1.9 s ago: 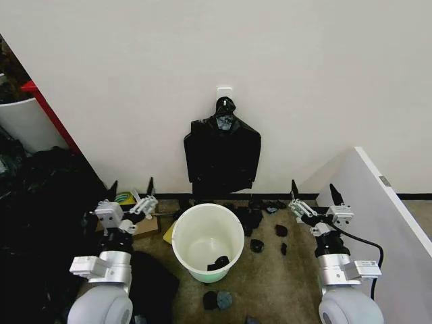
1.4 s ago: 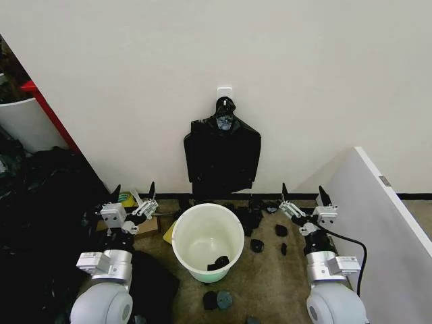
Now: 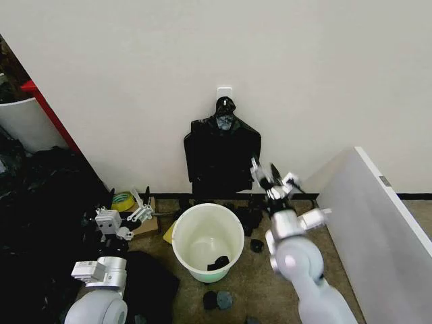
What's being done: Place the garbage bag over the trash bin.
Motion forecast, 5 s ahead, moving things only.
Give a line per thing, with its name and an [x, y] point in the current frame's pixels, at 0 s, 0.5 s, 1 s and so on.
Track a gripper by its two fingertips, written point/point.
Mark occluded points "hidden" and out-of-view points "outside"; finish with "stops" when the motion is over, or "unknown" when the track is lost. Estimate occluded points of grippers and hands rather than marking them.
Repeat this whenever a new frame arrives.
black garbage bag: [222, 153] [222, 153] [222, 153] [221, 153] [221, 153] [221, 156] [219, 160] [218, 167] stops
robot's left gripper: [115, 191]/[147, 189] [110, 191]/[143, 189] [110, 193]/[143, 191] [111, 197]/[144, 194] [111, 199]/[144, 197] [111, 200]/[144, 198] [115, 200]/[147, 198] [115, 199]/[147, 197] [115, 199]/[147, 197] [117, 200]/[148, 198] [118, 201]/[150, 199]
robot's right gripper: [268, 161]/[253, 150] [236, 141]/[228, 124] [236, 132]/[229, 120] [232, 122]/[229, 117] [228, 120]/[228, 120] [220, 141]/[220, 141] [209, 198]/[209, 198] [206, 230]/[206, 230] [206, 237]/[206, 237] [220, 227]/[214, 235] [238, 197]/[216, 211]

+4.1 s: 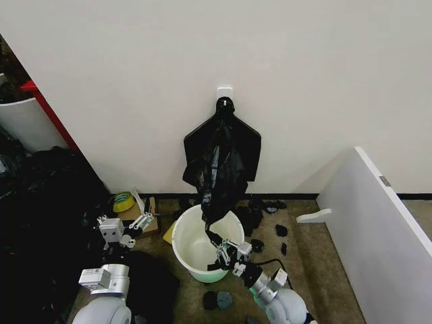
black garbage bag: [217, 171] [218, 170] [219, 168] [221, 167] [223, 168] [228, 168] [229, 165] [221, 165] [214, 165] [214, 166] [216, 169]
robot's left gripper: [115, 199]/[147, 197] [117, 200]/[148, 198] [119, 202]/[150, 199] [117, 203]/[148, 200] [115, 202]/[147, 199] [116, 202]/[148, 199] [124, 179]/[155, 181] [153, 164]/[178, 181] [163, 144]/[184, 167] [165, 146]/[184, 166] [175, 155]/[186, 171]
robot's right gripper: [207, 233]/[207, 233] [234, 217]/[225, 226] [237, 193]/[214, 211] [240, 184]/[227, 202] [246, 189]/[241, 197] [253, 193]/[253, 193] [241, 183]/[240, 183] [225, 173]/[224, 173] [218, 179]/[218, 179] [218, 180]/[218, 180] [211, 184]/[211, 184]

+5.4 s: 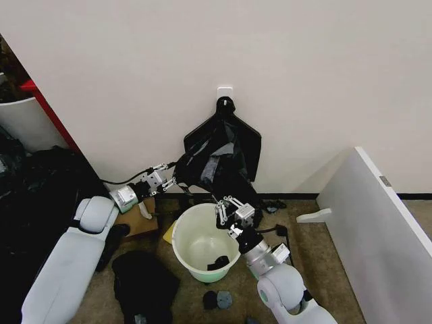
black garbage bag: [218, 171] [220, 172] [207, 169] [198, 174] [197, 192] [196, 212] [201, 216] [207, 217] [213, 217] [209, 227] [206, 238]
robot's left gripper: [180, 163]/[184, 170] [182, 165]/[182, 166] [170, 146]/[171, 146] [152, 158]/[152, 158] [148, 162]/[148, 162] [157, 175]/[157, 175] [163, 171]/[163, 171] [176, 197]/[176, 197] [192, 222]/[193, 222] [170, 222]/[170, 222] [172, 249]/[172, 249]
robot's right gripper: [210, 185]/[210, 185] [210, 187]/[209, 187] [224, 184]/[224, 184] [221, 204]/[221, 204] [236, 193]/[236, 193] [241, 192]/[241, 193] [253, 172]/[253, 172] [261, 173]/[260, 173] [244, 198]/[244, 198] [239, 234]/[239, 234] [235, 265]/[235, 265]

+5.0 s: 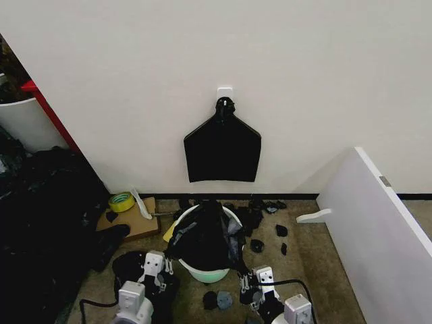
black garbage bag: [206, 238] [205, 243] [202, 253] [205, 258] [206, 259] [206, 260] [206, 260] [206, 260] [206, 260] [204, 262] [200, 254]
robot's left gripper: [172, 249]/[172, 249] [164, 257]/[164, 257] [157, 269]/[157, 269] [164, 268]/[164, 268] [165, 267]/[165, 267] [142, 274]/[157, 276] [125, 248]/[160, 249] [126, 189]/[161, 184] [90, 187]/[128, 179] [92, 190]/[130, 182] [90, 194]/[127, 185]
robot's right gripper: [235, 265]/[235, 265] [238, 271]/[238, 271] [241, 279]/[241, 279] [245, 272]/[245, 272] [248, 265]/[247, 265] [255, 282]/[241, 288] [261, 222]/[232, 236] [242, 198]/[223, 215] [227, 202]/[211, 217] [222, 210]/[215, 217] [228, 213]/[228, 214]

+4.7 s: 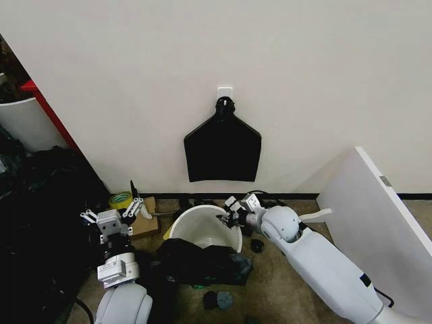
black garbage bag: [203, 263] [199, 249] [202, 244] [208, 242] [212, 240] [212, 240] [212, 240] [215, 240] stops
white and green trash bin: [206, 245] [215, 238] [222, 237] [229, 238] [234, 238] stops
robot's left gripper: [92, 192]/[130, 183] [89, 194]/[126, 184] [92, 194]/[129, 185] [90, 195]/[128, 186] [103, 202]/[137, 194] [98, 204]/[132, 197] [105, 206]/[139, 199] [126, 211]/[155, 205] [178, 227]/[202, 224] [187, 234]/[211, 232] [194, 230]/[216, 227]
robot's right gripper: [221, 212]/[218, 216] [238, 217]/[237, 217] [265, 237]/[265, 236] [266, 235]/[262, 233] [255, 215]/[236, 212] [220, 223]/[199, 230] [219, 230]/[213, 232] [232, 224]/[232, 224] [243, 228]/[243, 228] stops

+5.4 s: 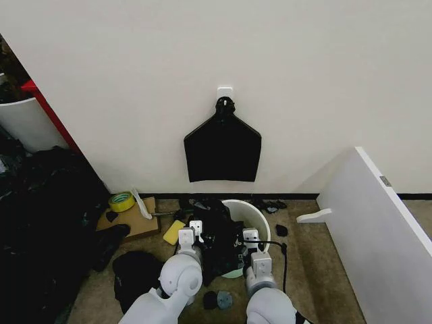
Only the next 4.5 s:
black garbage bag: [217, 238] [213, 234] [214, 227] [213, 226] [210, 231] [211, 234] [215, 235] [222, 229] [214, 217] [213, 212]
white and green trash bin: [234, 238] [226, 238] [218, 237] [220, 234] [219, 237] [219, 240] [220, 244] [219, 249] [210, 228] [207, 219]
robot's left gripper: [200, 232]/[212, 231] [197, 226]/[198, 226] [190, 217]/[191, 218] [193, 211]/[194, 212] [194, 215]/[195, 215] [192, 218]/[193, 218] [195, 218]/[196, 218] [204, 220]/[205, 221] [187, 195]/[188, 196] [187, 188]/[188, 188]
robot's right gripper: [241, 226]/[241, 226] [242, 226]/[242, 226] [250, 215]/[250, 215] [248, 226]/[243, 226] [249, 217]/[229, 225] [244, 214]/[233, 219] [236, 210]/[236, 210] [253, 202]/[253, 202] [248, 213]/[248, 213] [242, 218]/[238, 222]

